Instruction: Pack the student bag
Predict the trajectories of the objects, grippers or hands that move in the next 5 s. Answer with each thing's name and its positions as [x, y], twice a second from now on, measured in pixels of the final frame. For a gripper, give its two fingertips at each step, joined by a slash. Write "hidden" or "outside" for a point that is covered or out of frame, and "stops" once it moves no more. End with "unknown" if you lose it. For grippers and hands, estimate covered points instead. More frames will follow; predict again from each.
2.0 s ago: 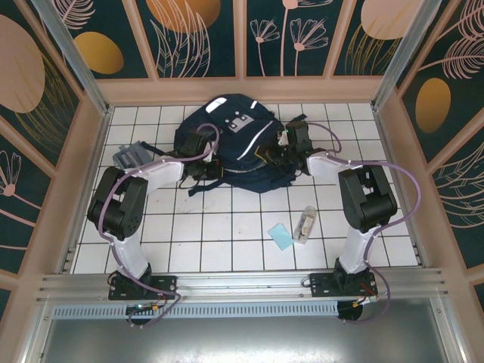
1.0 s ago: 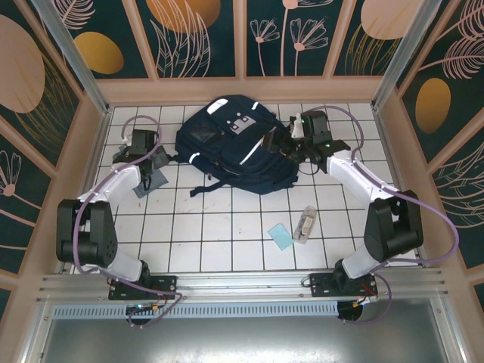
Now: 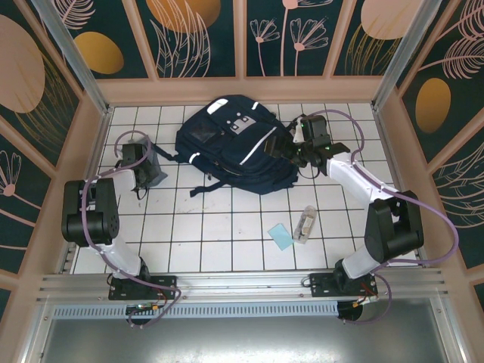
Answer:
translucent gray pencil pouch: [147, 163] [162, 136] [202, 143] [220, 150] [231, 158] [223, 182] [213, 198] [210, 199] [242, 168] [292, 131] [323, 151]
robot's left gripper: [147, 176]/[147, 176] [163, 149]/[163, 149] [200, 153]/[200, 152] [226, 160]/[226, 160] [227, 159]/[237, 152] [232, 151]/[244, 146] [197, 160]/[212, 152] [186, 194]/[200, 184] [187, 183]/[205, 170] [234, 140]/[257, 139] [257, 148]/[276, 155]
robot's right gripper: [268, 149]/[286, 155] [245, 143]/[260, 150] [220, 136]/[231, 145] [223, 143]/[223, 143] [245, 143]/[245, 143] [271, 139]/[272, 139] [236, 170]/[247, 172] [218, 195]/[231, 196] [220, 184]/[221, 184] [308, 131]/[308, 131] [338, 155]/[339, 155]

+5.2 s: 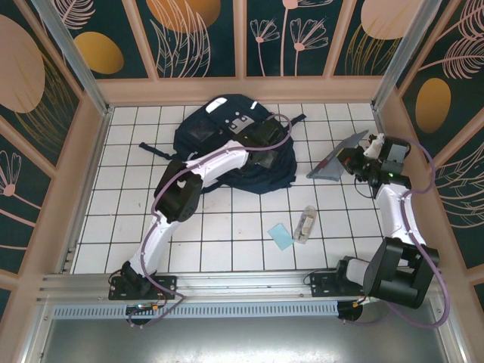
navy blue backpack: [234, 145] [233, 144] [237, 147] [241, 151] [244, 153] [246, 152] [246, 150] [246, 150] [246, 149] [252, 146] [252, 147]
translucent gray pencil pouch: [335, 160] [324, 154] [290, 148] [257, 153] [251, 151] hidden hidden hidden hidden hidden hidden
robot's left gripper: [254, 152]/[268, 158] [260, 150]/[260, 150] [251, 123]/[251, 123] [254, 125]/[254, 125] [259, 128]/[260, 128] [260, 120]/[260, 120] [245, 116]/[268, 113] [199, 145]/[218, 137] [205, 158]/[219, 148] [223, 174]/[236, 164] [230, 179]/[239, 165]
robot's right gripper: [338, 155]/[338, 155] [328, 150]/[328, 150] [288, 141]/[288, 141] [263, 157]/[263, 157] [245, 137]/[245, 137] [255, 145]/[261, 155] [272, 154]/[289, 165] [261, 156]/[278, 164] [270, 168]/[286, 179] [277, 145]/[294, 152] [264, 157]/[282, 162]

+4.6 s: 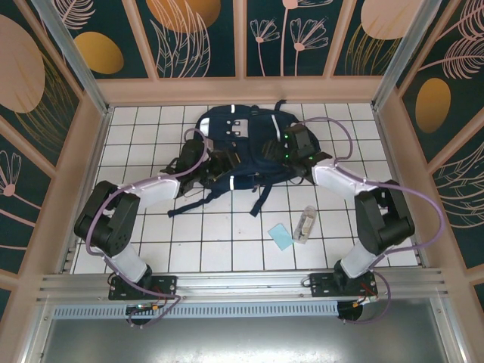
robot's left gripper: [222, 171]/[237, 161] [232, 180]/[240, 165] [234, 175]/[238, 160] [232, 172]/[233, 170] [230, 134]/[241, 131] [234, 148]/[247, 150] [244, 150]/[246, 150] [245, 140]/[246, 140] [254, 121]/[254, 121] [213, 148]/[221, 147] [218, 155]/[225, 153]
robot's right gripper: [269, 149]/[287, 155] [264, 158]/[282, 163] [267, 159]/[284, 164] [268, 159]/[285, 165] [260, 165]/[278, 170] [260, 163]/[277, 168] [260, 164]/[278, 169] [258, 171]/[275, 177] [252, 170]/[264, 175] [245, 164]/[256, 169] [239, 167]/[254, 170]

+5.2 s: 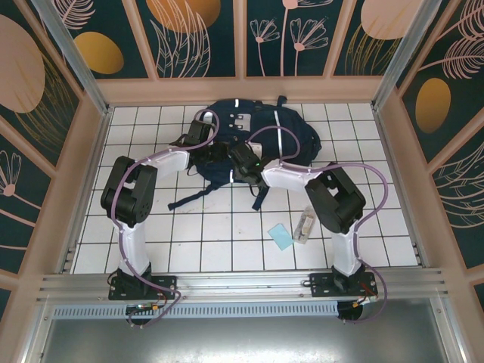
navy blue backpack: [256, 141] [255, 138] [254, 138] [253, 138] [251, 138] [250, 138] [246, 137] [241, 134] [236, 132] stops
robot's left gripper: [219, 155]/[225, 153] [220, 155]/[226, 154] [218, 155]/[224, 154] [216, 155]/[223, 154] [212, 155]/[218, 153] [211, 154]/[217, 153] [210, 154]/[216, 153] [205, 153]/[211, 152] [194, 142]/[201, 140] [186, 145]/[199, 141] [197, 151]/[207, 145]
robot's right gripper: [241, 170]/[257, 171] [255, 166]/[263, 167] [274, 161]/[285, 163] [264, 162]/[278, 160] [262, 167]/[273, 165] [253, 174]/[263, 171] [259, 170]/[263, 169] [269, 169]/[269, 169] [284, 166]/[284, 166] [265, 160]/[274, 159] [260, 163]/[268, 162]

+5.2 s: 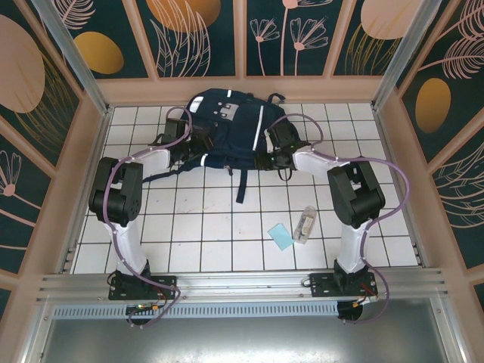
navy blue backpack: [236, 130] [236, 130] [238, 131] [240, 139] [234, 146] [229, 142] [230, 141] [231, 141] [234, 140] [241, 139] [245, 138]
robot's left gripper: [199, 151]/[209, 145] [199, 152]/[209, 146] [198, 152]/[208, 146] [195, 145]/[205, 139] [184, 141]/[202, 130] [197, 170]/[205, 160] [204, 165]/[211, 153] [211, 156]/[211, 156] [216, 159]/[216, 158] [217, 158]/[217, 157] [213, 159]/[218, 149]
robot's right gripper: [259, 163]/[268, 163] [262, 165]/[262, 165] [274, 158]/[274, 157] [260, 172]/[261, 172] [228, 180]/[228, 180] [217, 171]/[217, 171] [218, 170]/[218, 170] [219, 171]/[219, 171] [235, 170]/[236, 170] [243, 170]/[243, 170] [266, 169]/[266, 169]

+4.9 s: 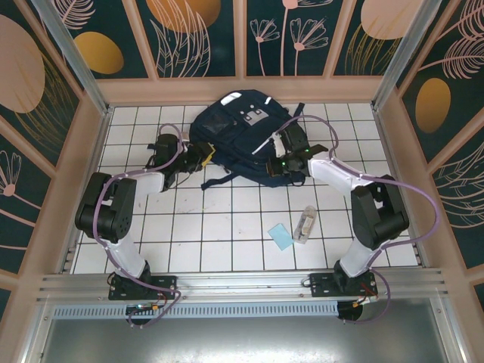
navy blue backpack: [247, 138] [239, 140] [237, 142] [236, 144] [239, 147] [246, 148] [240, 147] [241, 148] [243, 149] [239, 149] [235, 148]
robot's left gripper: [211, 156]/[214, 150] [225, 165]/[230, 154] [227, 163]/[227, 162] [223, 162]/[224, 161] [219, 162]/[219, 162] [205, 147]/[214, 137] [200, 161]/[209, 149] [213, 165]/[215, 161] [212, 162]/[213, 162] [211, 162]/[211, 162] [206, 160]/[206, 159]
robot's right gripper: [269, 169]/[270, 169] [236, 170]/[236, 170] [243, 176]/[244, 176] [279, 164]/[280, 164] [284, 168]/[284, 168] [241, 185]/[241, 185] [218, 171]/[219, 171] [218, 172]/[218, 172] [248, 186]/[249, 186] [279, 161]/[279, 161] [280, 158]/[280, 158]

